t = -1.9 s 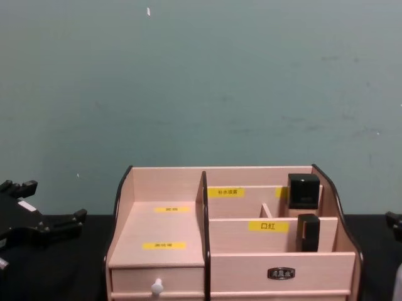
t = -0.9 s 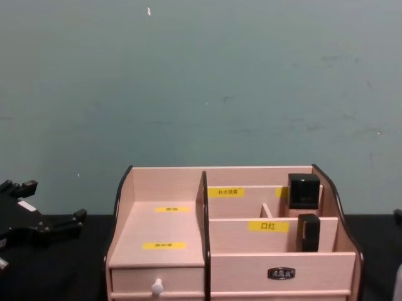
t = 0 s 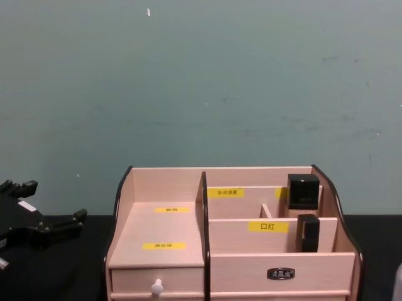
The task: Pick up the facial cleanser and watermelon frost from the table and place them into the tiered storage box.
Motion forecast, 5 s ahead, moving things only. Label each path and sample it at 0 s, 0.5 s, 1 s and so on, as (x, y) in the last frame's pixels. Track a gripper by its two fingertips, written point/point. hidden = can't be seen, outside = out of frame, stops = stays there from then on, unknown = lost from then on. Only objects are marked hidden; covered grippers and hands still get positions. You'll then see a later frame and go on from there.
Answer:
white spray bottle: (400, 291) (400, 291) (400, 291) (400, 291) (400, 291) (400, 291) (400, 291) (400, 290) (401, 289) (344, 226) (287, 163)
robot's right gripper: outside outside outside outside outside outside outside outside (398, 299)/outside (353, 229)/(377, 211) (262, 155)/(287, 140)

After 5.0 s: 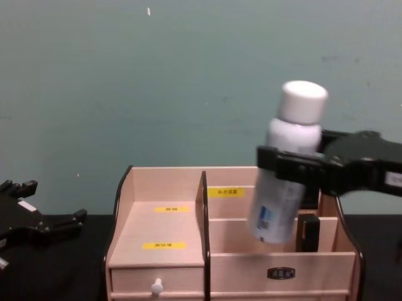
white spray bottle: (287, 163) (261, 151) (258, 150) (256, 159) (253, 171) (249, 183) (249, 193) (244, 195) (239, 195) stops
robot's right gripper: (262, 155)/(287, 140) (237, 145)/(262, 133) (238, 141)/(262, 131) (238, 144)/(261, 134) (232, 154)/(255, 144) (230, 174)/(253, 163) (230, 188)/(253, 176) (226, 190)/(257, 174) (237, 157)/(277, 138) (294, 169)/(334, 146) (344, 277)/(384, 240)

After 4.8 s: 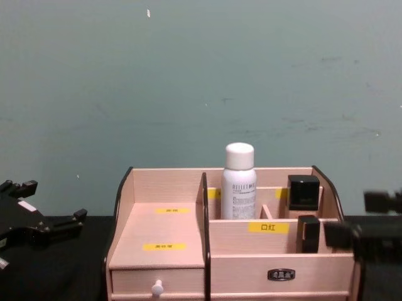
robot's right gripper: (329, 232)/(368, 201) outside/(389, 287) outside outside outside outside outside outside outside outside outside

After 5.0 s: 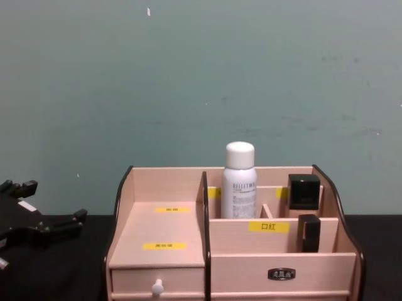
clear jar with blue lid: hidden hidden (283, 295) (215, 230) (179, 212) (171, 214) (176, 212) (175, 214) stops
robot's right gripper: outside outside (259, 285)/(289, 262) (186, 210)/(218, 192) (148, 199)/(181, 183) (149, 202)/(180, 187) (154, 201)/(186, 186) (150, 203)/(191, 184) (153, 191)/(195, 172) (179, 196)/(223, 172) (278, 206)/(323, 187)

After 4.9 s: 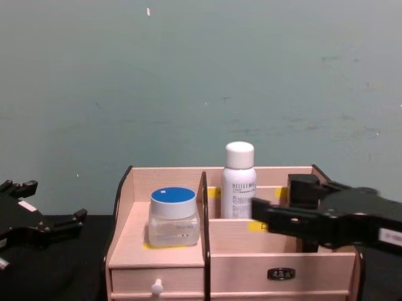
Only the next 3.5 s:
robot's right gripper: (255, 209)/(299, 188) (346, 190)/(396, 179) (373, 185)/outside (371, 183)/outside stops

